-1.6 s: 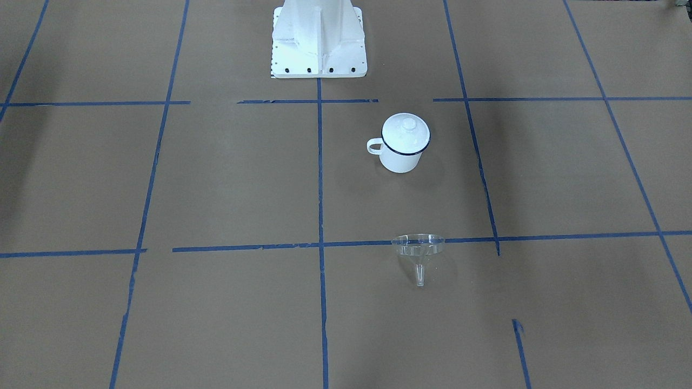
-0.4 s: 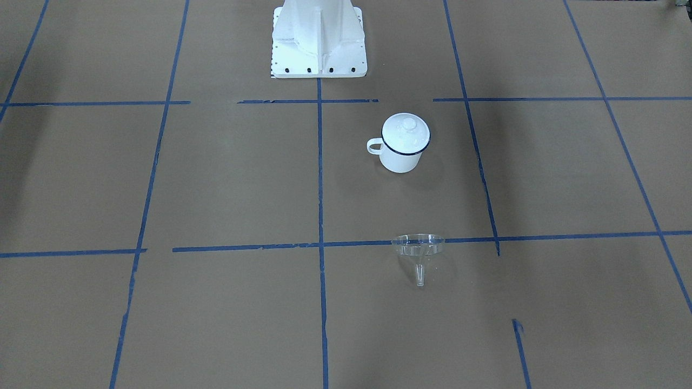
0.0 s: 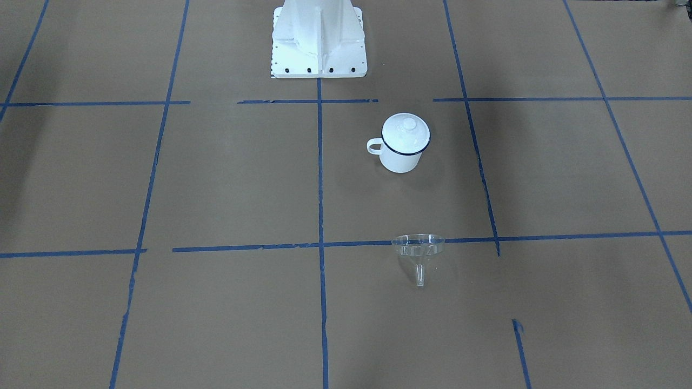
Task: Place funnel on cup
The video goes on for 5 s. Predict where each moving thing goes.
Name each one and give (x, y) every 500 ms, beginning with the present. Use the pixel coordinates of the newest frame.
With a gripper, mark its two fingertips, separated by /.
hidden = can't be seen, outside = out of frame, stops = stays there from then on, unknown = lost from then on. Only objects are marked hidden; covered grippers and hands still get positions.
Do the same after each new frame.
white round lid: (405, 132) (405, 132) (405, 132) (405, 132) (405, 132) (405, 132) (405, 132) (404, 132) (403, 132) (418, 122) (444, 114)
robot's left gripper: outside (665, 141)/(626, 143) (513, 138)/(478, 146) (433, 116)/(397, 129) (429, 120)/(395, 134) (427, 124)/(397, 136) (424, 126)/(397, 137) (421, 124)/(395, 134) (413, 126)/(400, 131) (423, 118)/(410, 123) (454, 103)/(441, 107)

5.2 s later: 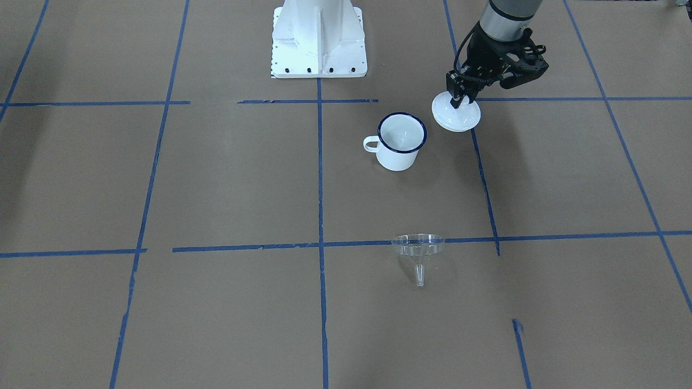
white round lid: (456, 111) (452, 116) (447, 121) (445, 123) (443, 124) (443, 124) (443, 124) hidden hidden hidden hidden
robot's left gripper: (465, 103)/(453, 108) (464, 111)/(453, 115) (454, 116)/(443, 120) (456, 115)/(441, 121) (473, 110)/(445, 121) (458, 138)/(437, 156) (429, 183)/(422, 207) (424, 222)/(430, 247) (423, 237)/(433, 260) (426, 246)/(433, 267) (426, 253)/(431, 267)

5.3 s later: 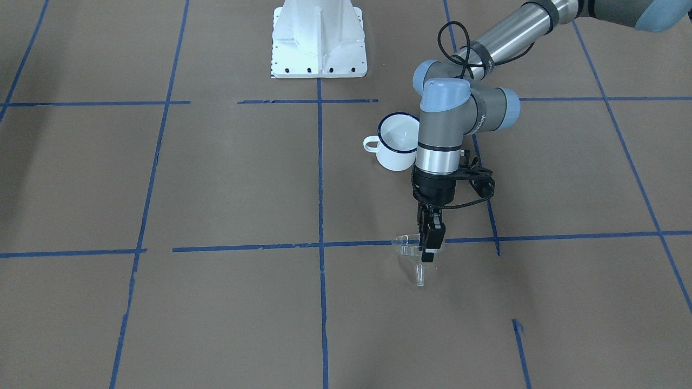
clear funnel: (418, 253) (418, 247) (419, 235) (421, 196) (424, 142) (419, 125) (414, 123) (409, 124) (405, 125) stops
robot's left gripper: (425, 253)/(428, 264) (424, 256)/(426, 260) (422, 251)/(422, 252) (419, 207)/(418, 208) (414, 155)/(413, 157) (407, 138)/(406, 140) (399, 132)/(398, 133) (395, 132)/(393, 134) (393, 135)/(392, 136) stops

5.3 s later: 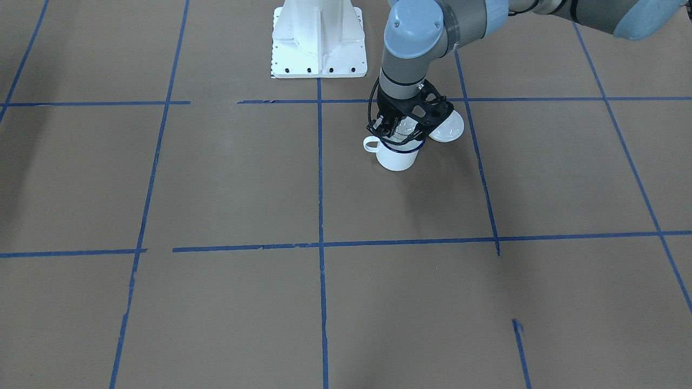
robot's left gripper: (388, 135)/(387, 137) (388, 138)/(386, 139) (386, 140)/(385, 142) (386, 142)/(384, 143) (387, 142)/(384, 144) (397, 133)/(377, 149) (447, 142)/(411, 159) (573, 165)/(527, 173) outside outside outside

